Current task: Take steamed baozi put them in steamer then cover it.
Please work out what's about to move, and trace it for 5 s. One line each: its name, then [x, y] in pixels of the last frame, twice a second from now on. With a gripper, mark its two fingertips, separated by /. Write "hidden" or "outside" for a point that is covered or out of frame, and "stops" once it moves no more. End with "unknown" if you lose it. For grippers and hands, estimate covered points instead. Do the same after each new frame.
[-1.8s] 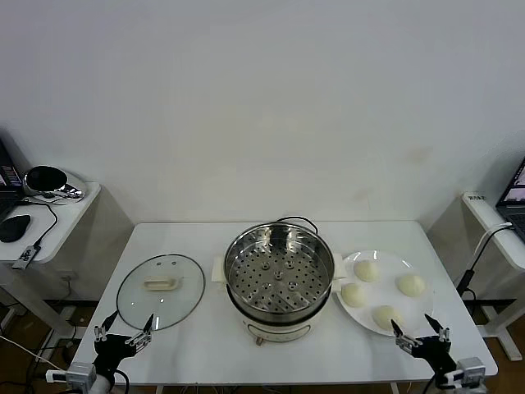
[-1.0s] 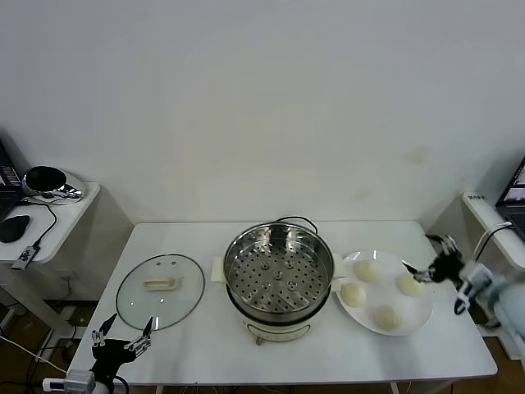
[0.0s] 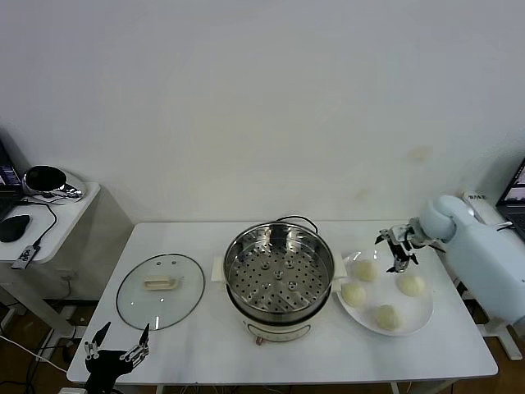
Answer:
white steamed baozi: [367, 271] [367, 271] [367, 269] [368, 266] [368, 263] [371, 225] [318, 195] [289, 215] [283, 229] [275, 238] [269, 245]
robot's right gripper: [375, 246]/[385, 272] [367, 253]/[378, 277] [364, 256]/[374, 280] [364, 259]/[371, 278] [370, 250]/[376, 268] [360, 205]/[367, 224] [298, 190]/[314, 207] [276, 215]/[298, 224] [271, 227]/[293, 233] [263, 239]/[284, 244] [255, 241]/[280, 247]

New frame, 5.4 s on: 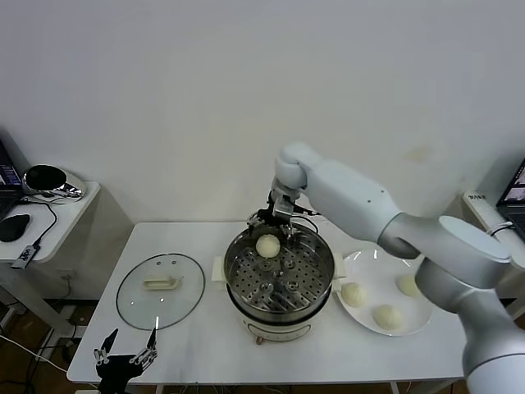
white steamed baozi: [354, 295] [354, 295] [354, 295] [354, 295] [354, 295] [354, 295] [354, 295] [355, 291] [363, 274] [371, 256] [332, 237]
robot's left gripper: [119, 326]/[157, 325] [121, 321]/[159, 322] [126, 323]/[163, 325] [127, 328]/[164, 331] [128, 332]/[166, 335] [131, 334]/[168, 336] [131, 335]/[168, 337] [131, 336]/[168, 338] [134, 334]/[171, 336] [133, 323]/[170, 327] [125, 316]/[163, 319]
robot's right gripper: [251, 230]/[280, 241] [299, 200]/[318, 227] [363, 222]/[372, 252] [370, 260]/[377, 289] [359, 276]/[364, 304] [353, 281]/[358, 309] [351, 279]/[356, 307] [352, 282]/[356, 305] [359, 274]/[361, 295] [367, 241]/[371, 263] [319, 225]/[324, 249]

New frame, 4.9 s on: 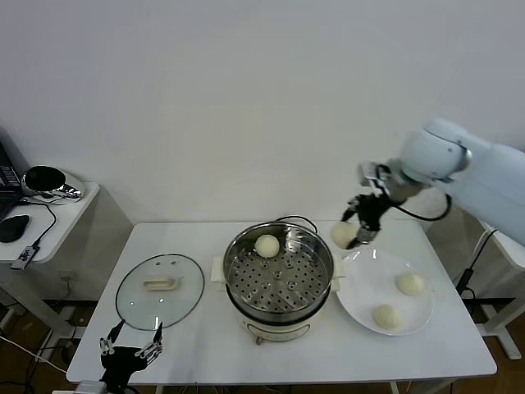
white steamed baozi: [345, 235] [283, 247] [254, 269] [250, 274] [247, 278] stops
robot's left gripper: [126, 317]/[164, 320] [122, 311]/[161, 313] [122, 308]/[161, 310] [123, 307]/[162, 309] [126, 306]/[165, 308] [131, 310]/[169, 312] [137, 316]/[174, 319] [139, 321]/[176, 323] [142, 324]/[178, 326] stops
robot's right gripper: [332, 224]/[337, 248] [276, 240]/[281, 263] [253, 262]/[256, 284] [246, 265]/[250, 289] [258, 242]/[263, 271] [335, 223]/[342, 254] [381, 263]/[391, 294] [389, 288]/[400, 318] [385, 298]/[396, 327] [383, 302]/[392, 331] [385, 306]/[391, 325]

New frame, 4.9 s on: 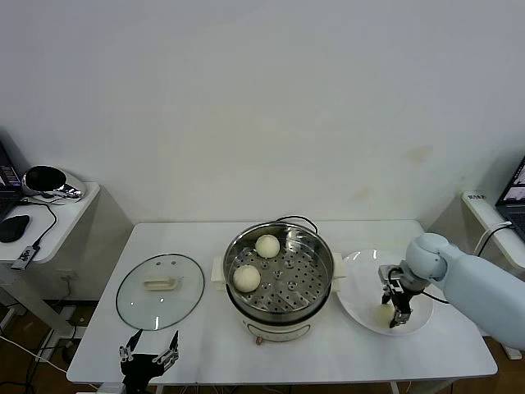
white steamed baozi: [386, 316] [389, 298] [369, 251] [319, 239] [292, 240] [284, 268] [276, 290] [274, 295] stops
robot's left gripper: [144, 327]/[180, 329] [150, 324]/[185, 326] [147, 314]/[183, 316] [139, 309]/[176, 310] [139, 308]/[176, 309] [138, 309]/[175, 309] [138, 310]/[175, 311] [139, 310]/[176, 311] [141, 310]/[178, 311] [148, 308]/[184, 310] [150, 314]/[186, 316]
robot's right gripper: [384, 306]/[390, 326] [389, 289]/[394, 309] [360, 229]/[367, 248] [299, 222]/[317, 238] [281, 240]/[303, 244] [271, 272]/[294, 269] [263, 296]/[286, 291] [261, 305]/[288, 300] [271, 261]/[305, 268] [346, 217]/[364, 245] [391, 236]/[401, 264]

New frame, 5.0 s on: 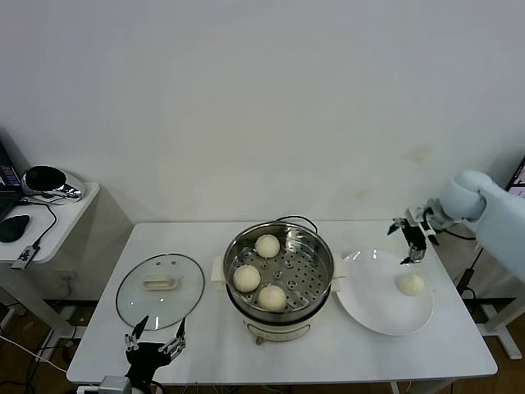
white steamed baozi: [411, 285] [411, 285] [411, 285] [411, 284] [406, 276] [377, 246] [350, 241] [323, 252] [304, 263] stops
robot's left gripper: [150, 314]/[186, 316] [151, 318]/[187, 320] [151, 321]/[187, 323] [152, 322]/[188, 325] [154, 321]/[189, 324] [156, 308]/[191, 311] [148, 300]/[185, 303] [147, 298]/[184, 301] [149, 300]/[185, 303] [152, 302]/[188, 304] [157, 297]/[194, 300]
robot's right gripper: [391, 236]/[401, 264] [405, 259]/[415, 286] [405, 267]/[415, 293] [408, 272]/[416, 294] [411, 271]/[416, 288] [385, 235]/[390, 253] [332, 224]/[337, 244] [307, 243]/[311, 262] [304, 255]/[308, 273] [305, 248]/[309, 274] [322, 214]/[321, 244]

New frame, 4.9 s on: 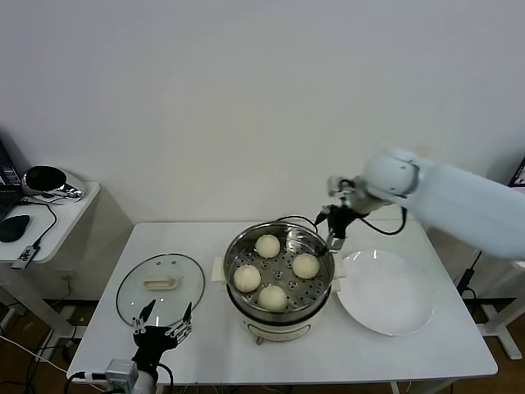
robot's left gripper: [156, 298]/[192, 301] [168, 297]/[204, 300] [163, 290]/[199, 294] [155, 283]/[190, 292] [151, 267]/[171, 285] [146, 266]/[152, 285] [146, 267]/[150, 286] [152, 263]/[155, 282] [153, 258]/[158, 278] [152, 254]/[158, 273] [150, 255]/[157, 273]
robot's right gripper: [318, 224]/[319, 254] [351, 182]/[337, 211] [391, 189]/[364, 204] [423, 258]/[395, 257] [442, 274]/[412, 269] [436, 278]/[406, 272] [429, 279]/[399, 274] [427, 283]/[398, 278] [426, 284]/[396, 280] stops

